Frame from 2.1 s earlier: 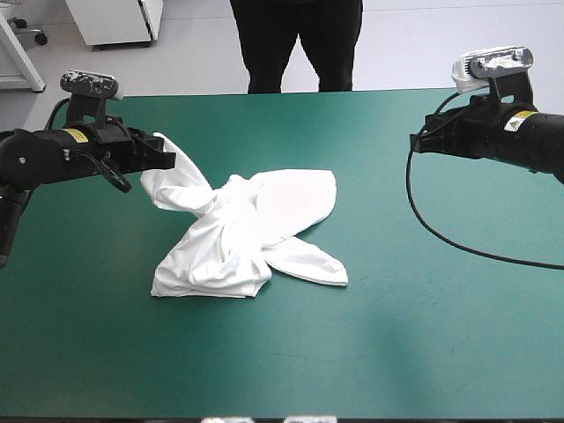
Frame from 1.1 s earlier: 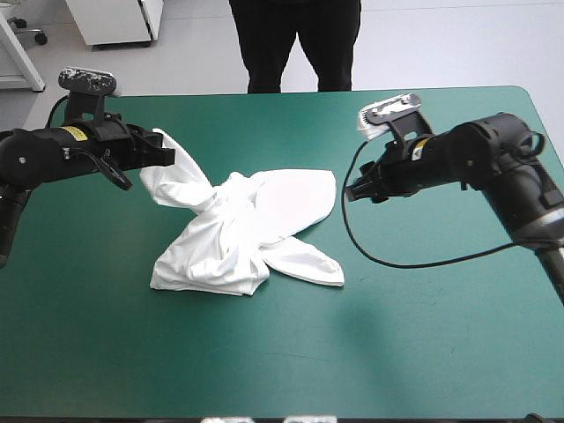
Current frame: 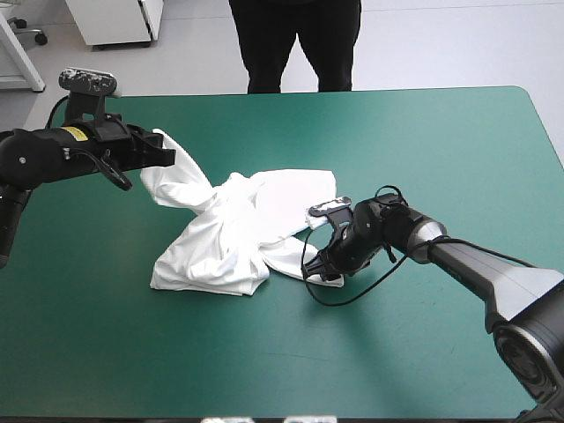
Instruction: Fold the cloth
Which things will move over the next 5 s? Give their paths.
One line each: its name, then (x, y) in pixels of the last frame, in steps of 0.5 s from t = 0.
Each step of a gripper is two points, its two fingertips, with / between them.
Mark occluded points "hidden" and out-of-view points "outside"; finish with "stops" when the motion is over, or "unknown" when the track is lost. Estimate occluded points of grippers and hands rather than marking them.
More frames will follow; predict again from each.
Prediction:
white T-shirt: (243, 223) (244, 221) (252, 203) (283, 135) (275, 174) (281, 222) (287, 269) (291, 296) stops
left gripper: (160, 136)/(159, 140) (161, 138)/(160, 142) (154, 124)/(153, 128) (108, 56)/(107, 63) (68, 78)/(68, 86) (111, 142)/(110, 148) (153, 205)/(152, 210) (175, 234)/(172, 245) (168, 217)/(161, 242) (137, 218)/(129, 249) (143, 223)/(136, 253)
right gripper: (320, 261)/(327, 281) (330, 235)/(334, 247) (356, 183)/(357, 188) (443, 44)/(444, 52) (471, 66)/(472, 74) (433, 138)/(434, 145) (395, 210)/(396, 216) (378, 240)/(380, 253) (391, 215)/(396, 246) (437, 237)/(442, 274) (452, 244)/(456, 283)

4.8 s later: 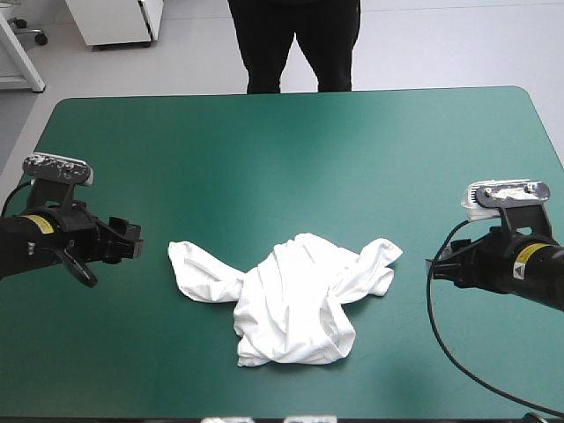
white T-shirt: (293, 295) (293, 295) (293, 295) (293, 295) (293, 295) (293, 295) (293, 295) (293, 296) (288, 277) (274, 229) (260, 181)
left gripper: (126, 223)/(119, 256) (165, 222)/(158, 250) (180, 235)/(174, 257) (183, 252)/(180, 261) (185, 259)/(182, 263) (185, 259)/(182, 263) (185, 259)/(182, 263) (187, 260)/(184, 264) (167, 224)/(164, 229) (111, 132)/(109, 138) (55, 40)/(54, 48)
right gripper: (452, 244)/(457, 284) (451, 243)/(456, 283) (440, 238)/(445, 276) (426, 237)/(431, 272) (396, 234)/(401, 265) (373, 235)/(378, 261) (372, 245)/(375, 259) (374, 254)/(375, 259) (393, 228)/(394, 234) (444, 153)/(444, 160) (494, 77)/(494, 86)

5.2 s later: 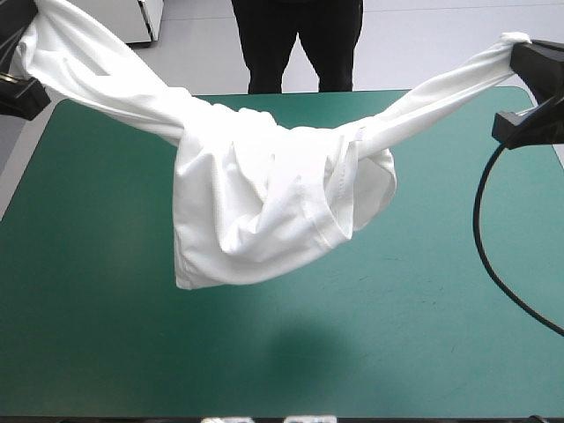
white T-shirt: (255, 163) (262, 185) (298, 283) stops
left gripper: (34, 5)/(34, 14) (93, 115)/(91, 123) (179, 238)/(177, 243) (176, 224)/(169, 242) (152, 223)/(142, 253) (165, 225)/(155, 254) (188, 236)/(178, 258) (193, 248)/(184, 264) (190, 252)/(185, 260) stops
right gripper: (513, 49)/(513, 59) (466, 135)/(466, 144) (403, 234)/(404, 240) (402, 215)/(405, 236) (416, 216)/(421, 249) (416, 227)/(421, 262) (416, 230)/(421, 265) (403, 245)/(409, 280) (372, 280)/(382, 315) (331, 318)/(342, 349) (318, 336)/(327, 362)

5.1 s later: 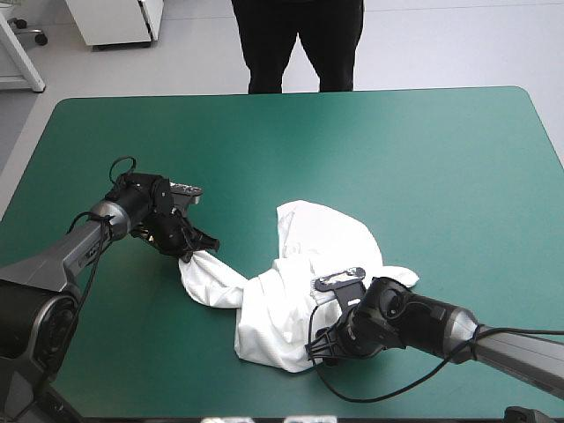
white T-shirt: (300, 286) (301, 286) (299, 274) (298, 201) (317, 139) (296, 188) (306, 210) (315, 233) (321, 246) stops
left gripper: (189, 253)/(186, 258) (189, 253)/(186, 258) (176, 229)/(172, 235) (108, 97)/(106, 102) (2, 0)/(0, 2) outside outside outside (174, 164)/(170, 173) (150, 165)/(144, 183) (127, 165)/(118, 193)
right gripper: (319, 338)/(328, 362) (335, 340)/(336, 346) (348, 309)/(350, 314) (421, 147)/(422, 155) (505, 2)/(507, 11) (470, 13)/(471, 22) (446, 75)/(447, 82) (423, 137)/(424, 142) (414, 173)/(415, 181) (427, 170)/(430, 190) (441, 167)/(444, 198)

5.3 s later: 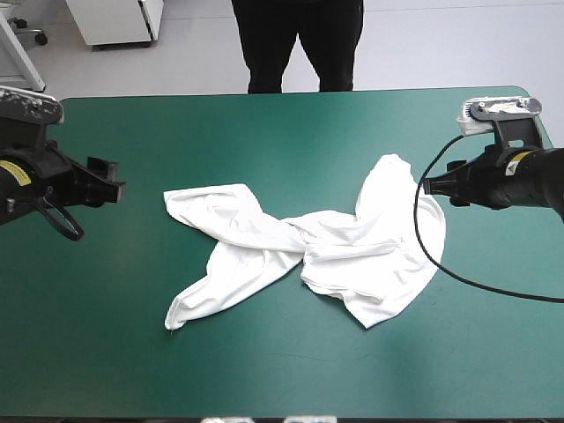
white T-shirt: (322, 245) (322, 245) (322, 245) (322, 245) (322, 245) (322, 245) (322, 245) (322, 245) (308, 216) (296, 210) (284, 220)
left gripper: (113, 166)/(102, 199) (161, 246)/(150, 277) (185, 291)/(175, 316) (184, 307)/(177, 321) (183, 315)/(180, 320) (183, 315)/(180, 320) (183, 315)/(180, 320) (184, 314)/(181, 319) (172, 181)/(169, 187) outside outside
right gripper: (449, 166)/(452, 203) (449, 166)/(452, 203) (449, 165)/(452, 202) (439, 172)/(443, 209) (405, 216)/(411, 249) (357, 297)/(365, 323) (352, 305)/(359, 327) (365, 312)/(366, 317) (393, 202)/(395, 209) (422, 132)/(423, 139) (452, 88)/(451, 97)

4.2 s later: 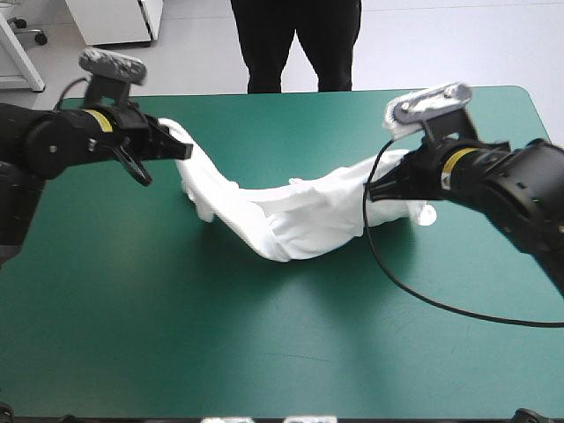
white T-shirt: (303, 204) (291, 214) (280, 224) (279, 239) (305, 265) stops
left gripper: (167, 127)/(165, 133) outside outside outside (168, 134)/(166, 139) (214, 156)/(209, 164) (225, 151)/(214, 171) (179, 133)/(167, 163) (178, 208)/(167, 238) (178, 283)/(166, 313) (187, 309)/(175, 334)
right gripper: (405, 158)/(406, 165) (434, 114)/(435, 123) (464, 71)/(463, 80) (474, 65)/(473, 75) (427, 159)/(429, 167) (409, 161)/(410, 170) (403, 152)/(405, 175) (431, 148)/(436, 178) (437, 147)/(441, 178) (443, 146)/(447, 179) (444, 145)/(448, 179)

